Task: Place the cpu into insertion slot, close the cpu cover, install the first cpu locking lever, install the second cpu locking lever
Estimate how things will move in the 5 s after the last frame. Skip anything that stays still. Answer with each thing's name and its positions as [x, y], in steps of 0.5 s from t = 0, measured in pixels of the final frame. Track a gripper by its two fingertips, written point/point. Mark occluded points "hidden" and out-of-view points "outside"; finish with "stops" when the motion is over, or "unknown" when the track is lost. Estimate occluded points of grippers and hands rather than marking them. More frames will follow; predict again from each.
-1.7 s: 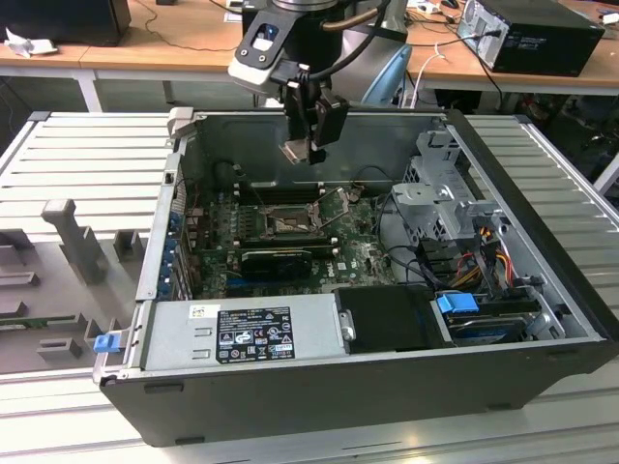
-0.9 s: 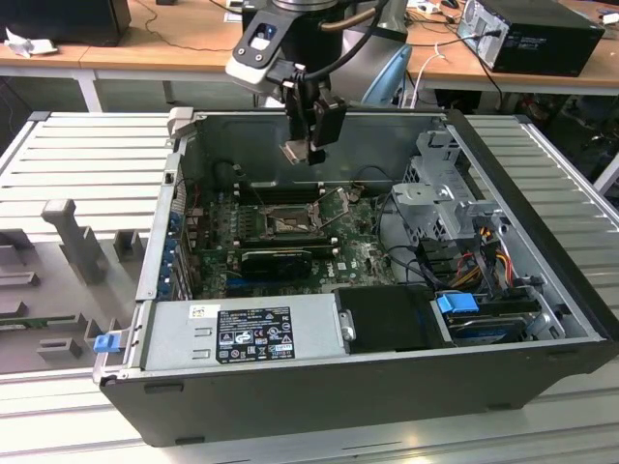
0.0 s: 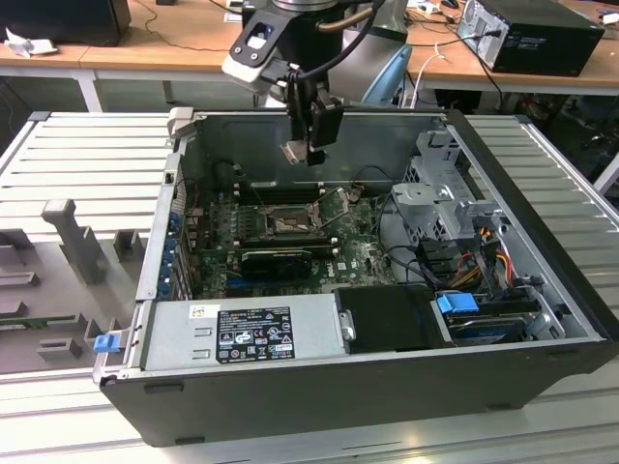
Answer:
square silver CPU: [301, 150] [301, 150] [302, 152] [302, 154] [302, 156] [302, 158] [302, 159] [302, 161] stops
gripper: [314, 165]/[301, 145] [313, 166]/[302, 145] [313, 166]/[303, 146] [312, 168]/[304, 147] [312, 171]/[304, 150] [311, 173]/[304, 152] [311, 175]/[304, 154] [311, 176]/[304, 155] stops

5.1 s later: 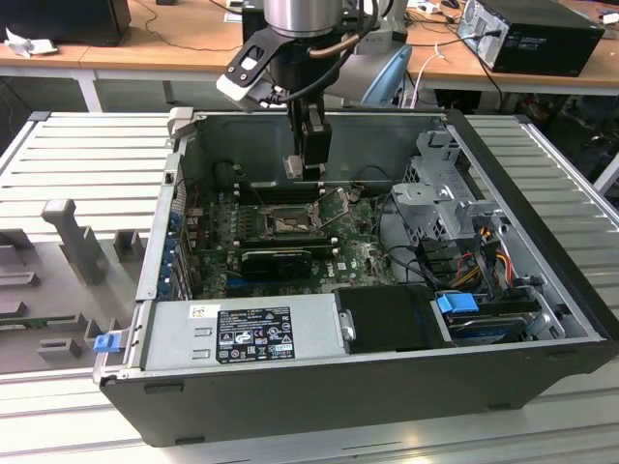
square silver CPU: [301, 166] [300, 170] [299, 174] [299, 177] [298, 180] [298, 183] [298, 186] [297, 190] stops
gripper: [311, 181]/[304, 160] [310, 186]/[303, 165] [309, 189]/[302, 168] [309, 192]/[302, 171] [308, 195]/[301, 174] [307, 199]/[300, 178] [306, 201]/[300, 180] [306, 206]/[300, 185] stops

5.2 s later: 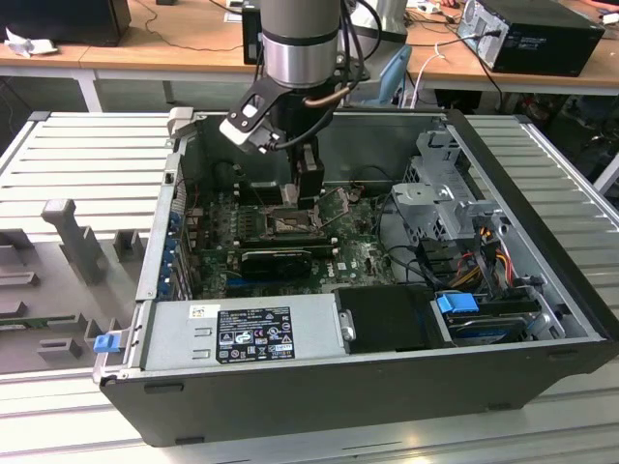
square silver CPU: [297, 194] [296, 199] [294, 203] [293, 208] [292, 212] [291, 214] stops
gripper: [305, 209]/[300, 188] [305, 212]/[300, 190] [303, 217]/[300, 196] [300, 222]/[298, 201] [296, 225]/[294, 205] [295, 227]/[292, 207] [294, 231]/[292, 211] stops

